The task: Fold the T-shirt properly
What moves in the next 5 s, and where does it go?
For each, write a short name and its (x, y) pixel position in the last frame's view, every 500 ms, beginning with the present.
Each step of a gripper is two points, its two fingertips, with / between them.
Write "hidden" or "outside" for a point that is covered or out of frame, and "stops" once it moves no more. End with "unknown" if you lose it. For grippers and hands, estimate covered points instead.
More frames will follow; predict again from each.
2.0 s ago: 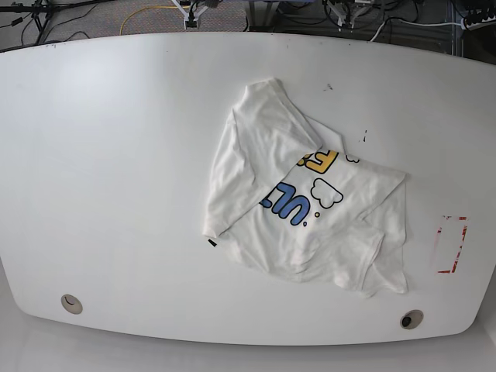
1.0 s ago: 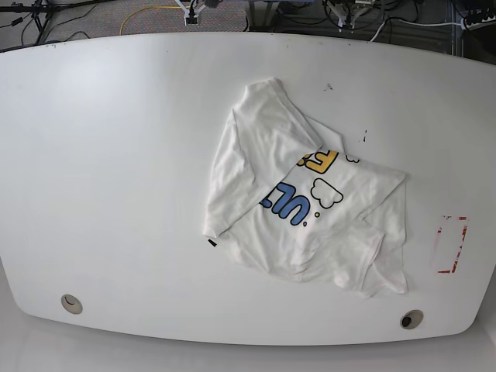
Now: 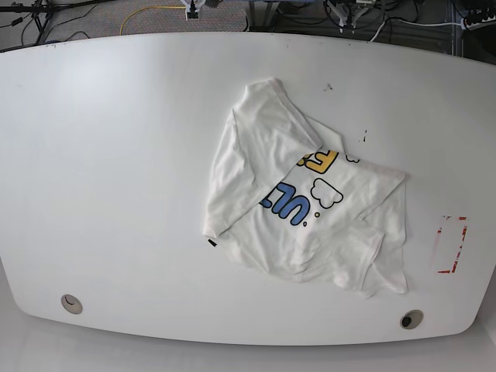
robot's left gripper: (347, 4)/(334, 2) (347, 4)/(334, 2) (348, 1)/outside outside (352, 0)/outside outside outside (354, 1)/outside outside outside outside

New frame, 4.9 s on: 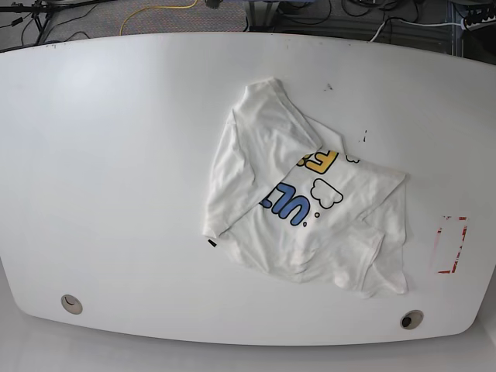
robot's left gripper: outside outside outside outside (419, 9)/(402, 6) (423, 24)/(405, 21) (434, 48)/(416, 47) (442, 66)/(424, 66) (442, 77)/(423, 77) (443, 79)/(423, 79) (451, 85)/(421, 86)
robot's right gripper: outside outside outside outside outside/(152, 0) (154, 24)/(147, 24) (154, 48)/(148, 48) (157, 76)/(150, 76) (163, 97)/(158, 97) (180, 109)/(166, 110) (215, 132)/(193, 135)

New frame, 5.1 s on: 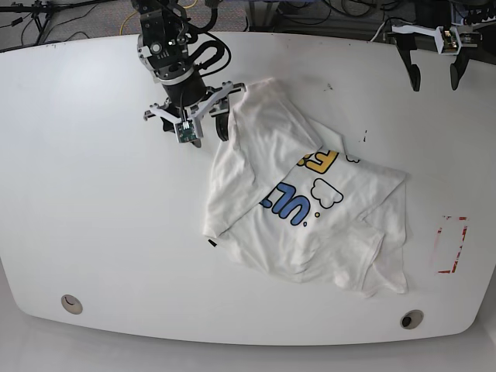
robot's left gripper: (453, 88)/(420, 89) (448, 100)/(420, 102) (450, 122)/(422, 124) (449, 124)/(419, 126) (448, 121)/(419, 123) (457, 125)/(427, 127) (472, 125)/(444, 129) stops
robot's right gripper: (222, 138)/(200, 142) (237, 152)/(214, 159) (239, 172)/(215, 178) (235, 199)/(212, 205) (250, 203)/(228, 211) (279, 222)/(258, 232) (280, 241)/(259, 250) (262, 245)/(242, 254) (268, 248)/(248, 256) (266, 239)/(242, 249) (263, 232)/(240, 240)

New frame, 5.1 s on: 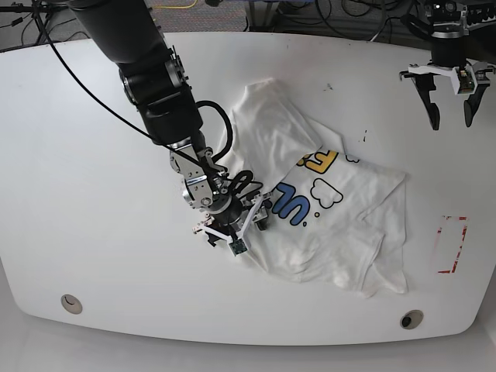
robot's right gripper: (262, 230)/(240, 239) (267, 246)/(243, 256) (209, 262)/(177, 267) (194, 259)/(189, 259) (254, 238)/(228, 246) (226, 217)/(205, 223) (214, 224)/(190, 229) (223, 230)/(198, 234) (230, 227)/(206, 231) (225, 228)/(213, 230) (213, 228)/(211, 229)

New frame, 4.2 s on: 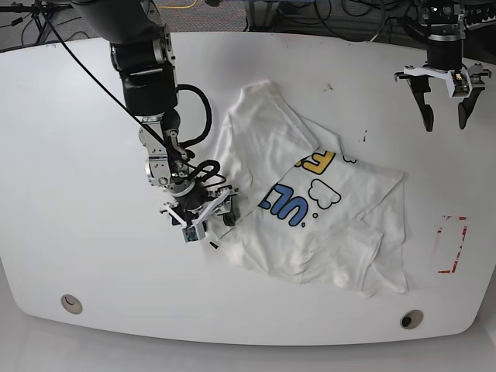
white printed T-shirt: (300, 201) (296, 202) (293, 203) (287, 205) (274, 206) (260, 208) (251, 212) (250, 219) stops
robot's left gripper: (462, 127)/(433, 129) (462, 128)/(433, 130) (462, 129)/(433, 131) (462, 131)/(433, 134) (461, 132)/(432, 134) (431, 133)/(402, 132) (410, 138)/(381, 135) (416, 172)/(386, 172) (419, 185)/(391, 187) (412, 194)/(384, 197) (397, 204)/(370, 209)
robot's right gripper: (230, 227)/(207, 231) (219, 229)/(216, 229) (208, 231)/(206, 232) (212, 245)/(209, 245) (200, 220)/(197, 221) (168, 228)/(166, 228) (175, 269)/(173, 270) (165, 278)/(163, 278) (164, 279)/(161, 279) (176, 285)/(173, 286) (172, 285)/(169, 285)

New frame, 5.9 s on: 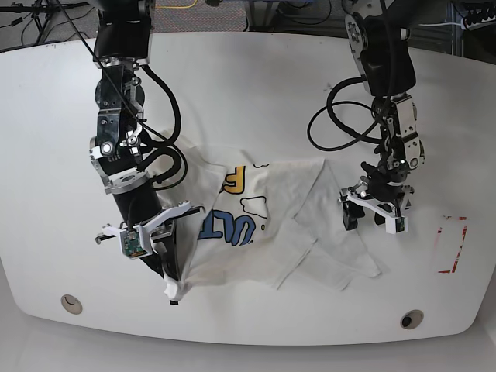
robot's left gripper: (378, 225)/(353, 230) (374, 231)/(349, 237) (363, 227)/(345, 232) (356, 235)/(351, 236) (358, 246)/(356, 246) (367, 239)/(366, 239) (376, 234)/(373, 233) (391, 238)/(362, 235) (418, 229)/(389, 232) (405, 245)/(376, 247) (365, 266)/(338, 270)
robot's right gripper: (172, 281)/(169, 281) (172, 280)/(169, 281) (172, 277)/(170, 277) (173, 274)/(171, 275) (173, 276)/(170, 277) (170, 276)/(167, 277) (170, 273)/(168, 274) (173, 262)/(170, 263) (174, 255)/(172, 255) (176, 254)/(173, 255) (179, 251)/(176, 251)

